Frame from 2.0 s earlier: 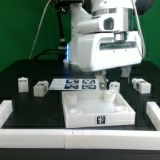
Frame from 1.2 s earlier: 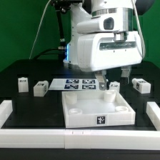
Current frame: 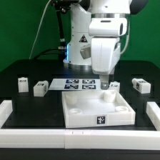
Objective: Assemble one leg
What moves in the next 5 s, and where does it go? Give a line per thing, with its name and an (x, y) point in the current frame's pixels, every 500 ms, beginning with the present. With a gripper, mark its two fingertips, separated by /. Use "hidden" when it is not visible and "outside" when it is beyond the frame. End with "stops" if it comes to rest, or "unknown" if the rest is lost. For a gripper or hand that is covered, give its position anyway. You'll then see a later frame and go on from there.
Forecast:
white square tabletop: (96, 108) (96, 108) (96, 108) (96, 108) (96, 108) (96, 108) (95, 109) (94, 110) (102, 112) (111, 114) (119, 116)
gripper: (105, 88)/(109, 81) (103, 91)/(98, 84) (102, 92)/(97, 85) (100, 96)/(95, 87) (98, 101)/(94, 92) (97, 98)/(95, 94) (96, 97)/(96, 96) (96, 99)/(95, 98) (108, 104)/(108, 103) (120, 107)/(120, 106) (120, 108)/(119, 105)

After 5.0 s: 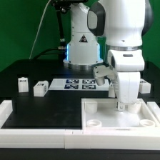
white table leg with tags: (142, 86) (142, 86) (142, 86) (142, 86) (142, 86) (142, 86) (142, 86) (142, 85) (142, 85) (139, 83) (137, 83)
gripper: (120, 108)/(119, 105) (122, 112)/(117, 102) (121, 99)/(118, 90) (120, 93)/(120, 85) (109, 90)/(125, 85) (125, 81)/(147, 79) (127, 78)/(148, 77) (130, 80)/(149, 78) (130, 82)/(148, 81) (128, 83)/(146, 82) (128, 82)/(146, 82)

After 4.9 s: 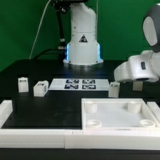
white table leg with tags: (138, 83) (136, 83) (134, 82) stops
gripper: (128, 81)/(146, 81) (124, 84)/(142, 85) (129, 85)/(134, 85) (132, 85)/(132, 85) (130, 85)/(133, 85) (124, 84)/(140, 85) (116, 62)/(135, 66) (115, 65)/(134, 70) (111, 65)/(129, 72) (116, 65)/(133, 73) (116, 65)/(133, 74)

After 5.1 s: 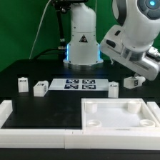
gripper: (116, 65)/(133, 75) (128, 63)/(145, 74) (130, 64)/(147, 73) (127, 70)/(144, 78) (129, 72)/(147, 79) (124, 74)/(142, 81) (121, 74)/(139, 81) (117, 73)/(134, 80) (121, 72)/(139, 79) (126, 74)/(144, 82) (126, 75)/(144, 83)

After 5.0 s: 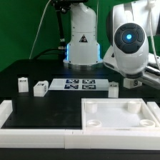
white table leg with tags: (134, 82) (133, 82) (133, 81) (133, 78) (134, 73) (135, 71) (134, 70) (138, 69) (141, 68) (145, 69) (142, 70)
gripper: (126, 75)/(144, 83) (126, 77)/(141, 84) (130, 78)/(138, 81) (130, 78)/(138, 81) (132, 65)/(141, 68) (134, 69)/(143, 72) (127, 67)/(137, 68) (136, 61)/(147, 62) (136, 61)/(147, 62) (140, 63)/(152, 64) (136, 63)/(147, 63)

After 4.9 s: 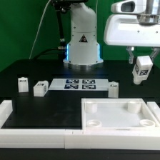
white table leg with tags: (142, 69) (143, 74) (147, 75) (148, 77) (147, 78) (145, 83) (151, 92) (153, 97) (153, 101) (151, 105) (150, 108)
gripper: (136, 63)/(147, 63) (135, 68)/(147, 68) (143, 69)/(154, 68) (140, 71)/(152, 70) (137, 70)/(149, 69) (136, 75)/(149, 75) (141, 81)/(154, 80) (144, 91)/(157, 90) (142, 93)/(155, 92) (142, 96)/(155, 95) (140, 104)/(152, 103)

